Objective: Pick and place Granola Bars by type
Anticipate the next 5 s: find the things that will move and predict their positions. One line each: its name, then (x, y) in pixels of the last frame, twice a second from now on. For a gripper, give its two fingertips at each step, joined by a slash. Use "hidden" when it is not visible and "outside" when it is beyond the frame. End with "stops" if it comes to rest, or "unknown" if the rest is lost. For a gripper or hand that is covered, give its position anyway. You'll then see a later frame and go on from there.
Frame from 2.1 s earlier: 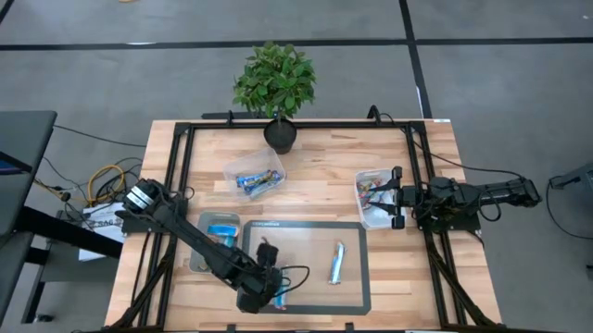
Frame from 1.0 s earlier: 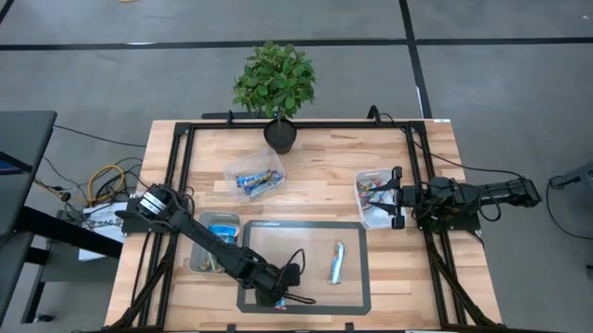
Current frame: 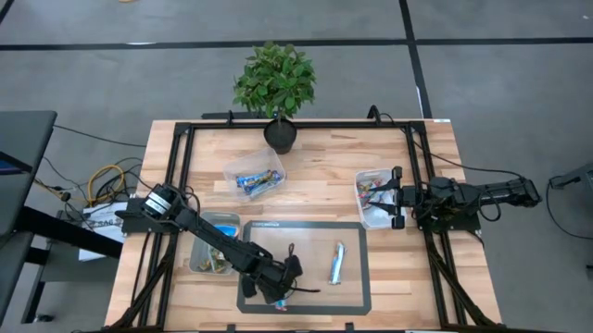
blue granola bar: (282, 290) (307, 254) (332, 218) (348, 197) (366, 202) stops
robot's left gripper: (283, 285)/(277, 287) (300, 269)/(298, 271) (330, 213)/(329, 216) (344, 191)/(344, 194) (368, 191)/(367, 194) (369, 195)/(365, 204) (369, 193)/(362, 208) (361, 178)/(359, 195) (343, 201)/(344, 220) (326, 244)/(333, 264) (321, 240)/(334, 256)

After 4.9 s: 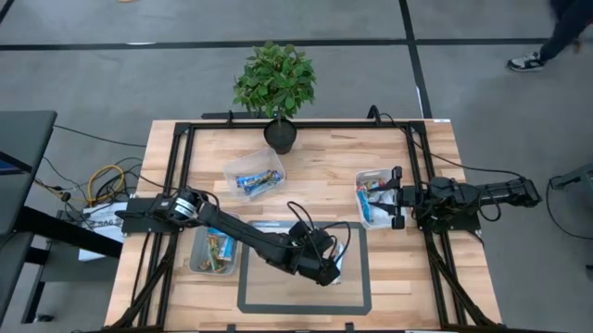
silver and blue granola bar: (337, 263) (337, 263) (338, 263) (340, 264) (340, 264) (333, 262) (315, 257) (290, 248) (253, 241) (228, 243) (228, 243)
robot's left gripper: (322, 238)/(334, 255) (330, 255)/(343, 270) (330, 254)/(345, 267) (334, 259)/(347, 271) (335, 262)/(340, 267) (338, 267)/(340, 269) (326, 262)/(327, 264) (277, 246)/(278, 247) (239, 236)/(240, 237) (227, 239)/(229, 239) (231, 235)/(234, 237)

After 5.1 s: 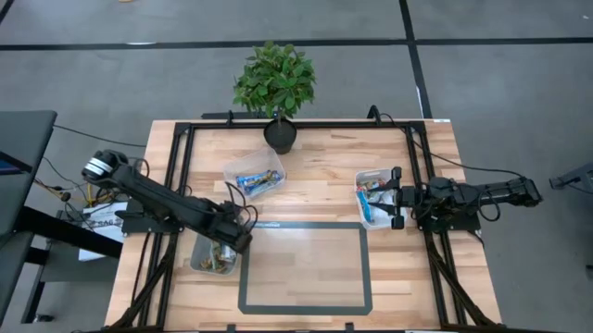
robot's left gripper: (229, 235)/(233, 237) (226, 221)/(234, 230) (241, 210)/(241, 222) (241, 204)/(239, 219) (229, 202)/(228, 217) stops

